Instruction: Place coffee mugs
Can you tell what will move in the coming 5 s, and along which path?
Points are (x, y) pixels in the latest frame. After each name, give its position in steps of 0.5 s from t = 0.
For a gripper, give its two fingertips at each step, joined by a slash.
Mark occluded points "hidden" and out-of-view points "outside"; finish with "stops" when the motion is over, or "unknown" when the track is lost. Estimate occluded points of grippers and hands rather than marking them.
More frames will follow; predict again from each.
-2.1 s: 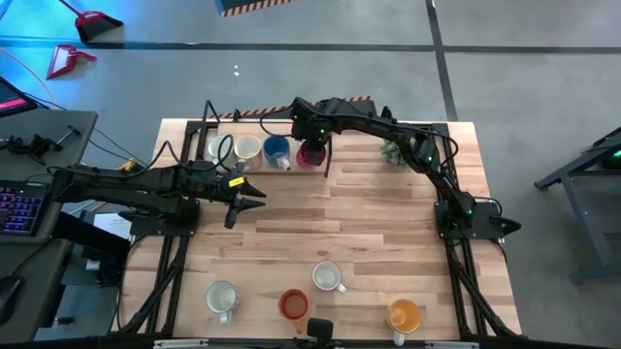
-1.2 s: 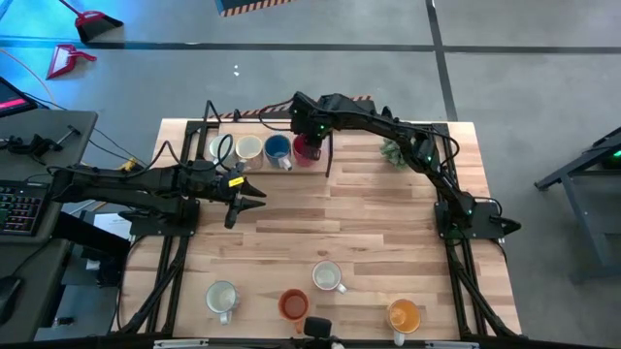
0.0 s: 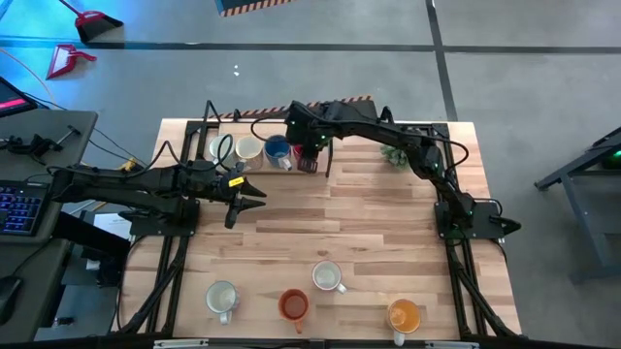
red mug: (306, 150) (306, 150) (306, 150) hidden hidden hidden hidden (310, 127) stops
robot's right gripper: (302, 155)/(303, 150) (298, 159)/(300, 154) (302, 157)/(303, 152) (299, 162)/(301, 158) (302, 164)/(304, 159) (303, 161)/(303, 161) (303, 149)/(303, 149) (306, 137)/(306, 137) stops

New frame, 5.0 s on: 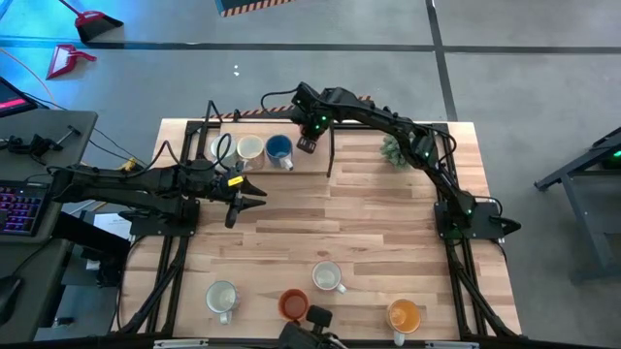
robot's right gripper: (305, 136)/(305, 136) (303, 138)/(305, 135) (302, 133)/(304, 130) (299, 159)/(300, 155) (323, 185)/(324, 181) (335, 216)/(336, 213) (354, 225)/(354, 222) (356, 222)/(356, 219) (350, 237)/(350, 229) (334, 263)/(335, 255) (322, 269)/(323, 261)

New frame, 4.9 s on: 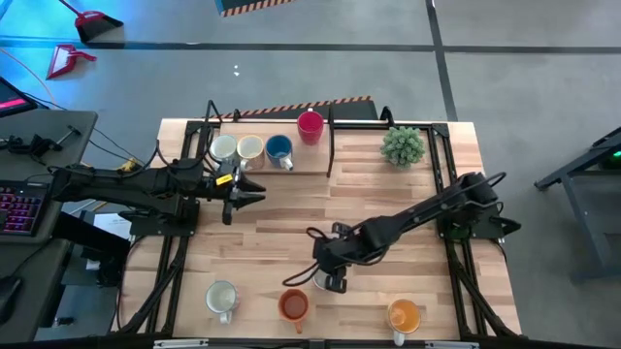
small white mug: (328, 276) (328, 276) (328, 276) (328, 276) (327, 276) (323, 261) (316, 218) (313, 175) (311, 160) stops
robot's right gripper: (324, 267)/(325, 259) (325, 266)/(326, 258) (323, 268)/(324, 259) (324, 271)/(326, 263) (323, 268)/(324, 262) (321, 256)/(321, 256) (311, 199)/(311, 199) (311, 160)/(311, 160) (313, 147)/(313, 147) stops

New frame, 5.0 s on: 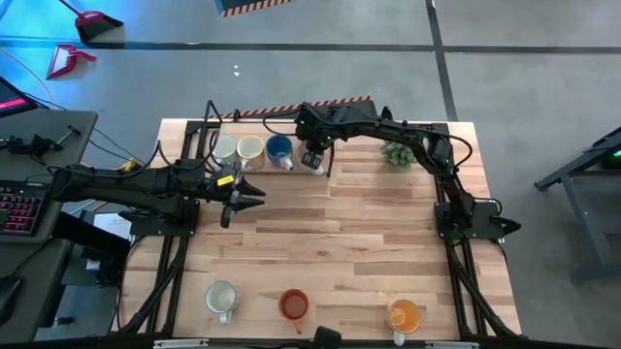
robot's left gripper: (265, 196)/(265, 202) (265, 196)/(265, 202) (265, 196)/(265, 202) (265, 196)/(264, 202) (265, 196)/(264, 202) (265, 196)/(264, 203) (264, 204)/(262, 211) (263, 211)/(261, 217) (264, 206)/(262, 213) (252, 221)/(249, 227) (223, 248)/(221, 253)
robot's right gripper: (311, 147)/(311, 147) (313, 145)/(313, 145) (313, 146)/(314, 145) (310, 146)/(311, 143) (311, 140)/(313, 136) (320, 178)/(321, 174) (333, 227)/(334, 222) (343, 227)/(344, 222) (361, 211)/(361, 206) stops

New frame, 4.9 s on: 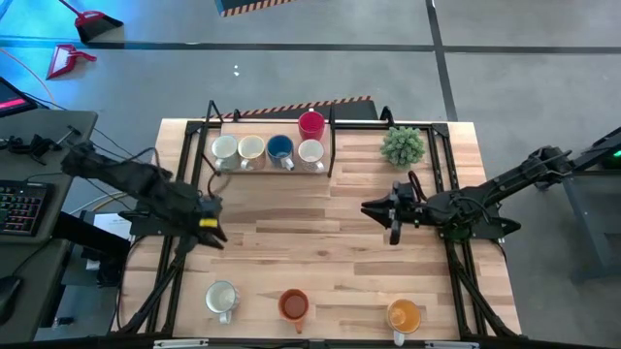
white patterned mug: (223, 299) (223, 299) (223, 299) (223, 292) (224, 292) (224, 292) (224, 292) (227, 287) (240, 265) (249, 227) (250, 165)
robot's left gripper: (227, 241)/(224, 247) (221, 277)/(220, 283) (221, 286)/(221, 293) (228, 292)/(228, 298) (220, 272)/(221, 278) (218, 271)/(219, 277) (222, 273)/(223, 280) (226, 273)/(227, 277) (239, 266)/(239, 266) (248, 205)/(248, 206) (247, 135)/(247, 135)
robot's right gripper: (361, 208)/(362, 205) (362, 210)/(363, 207) (363, 219)/(364, 216) stops

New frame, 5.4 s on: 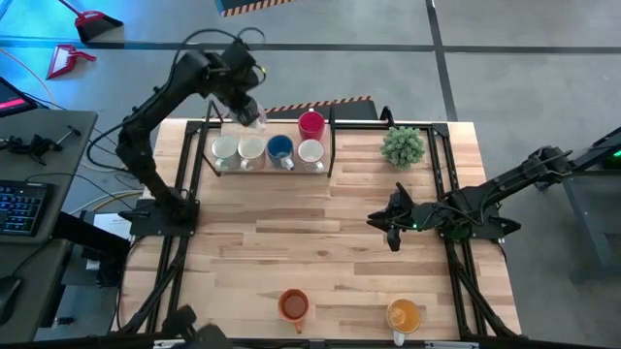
white patterned mug: (250, 115) (246, 112) (257, 116) (268, 119) (279, 122) (281, 123) (282, 125) stops
robot's left gripper: (244, 106)/(244, 106) (237, 102)/(237, 103) (248, 108)/(248, 108) (265, 114)/(265, 114) (272, 117)/(272, 117) (274, 116)/(274, 116) (274, 119)/(274, 119) (278, 124)/(278, 124) (276, 122)/(276, 122) (278, 120)/(279, 121) (278, 121)/(281, 123)

